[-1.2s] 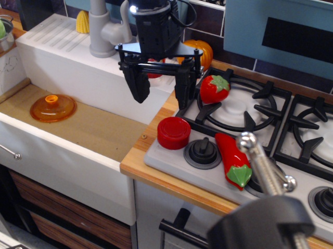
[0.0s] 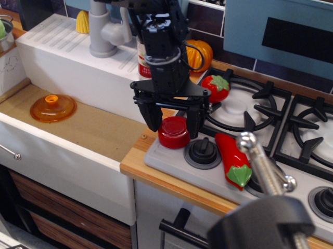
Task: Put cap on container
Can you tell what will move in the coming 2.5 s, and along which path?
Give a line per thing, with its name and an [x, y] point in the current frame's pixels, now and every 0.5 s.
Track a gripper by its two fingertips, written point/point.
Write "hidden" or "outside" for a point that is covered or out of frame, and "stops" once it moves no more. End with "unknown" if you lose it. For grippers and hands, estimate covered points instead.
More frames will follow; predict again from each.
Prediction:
red cap: [174, 133] [173, 131] [179, 94] [188, 52] [183, 28] [164, 16]
black gripper: [155, 131]/[194, 138] [153, 137]/[191, 145] [158, 101]/[198, 106] [166, 59]/[207, 63] [163, 34]/[201, 38] [145, 21]/[182, 25]

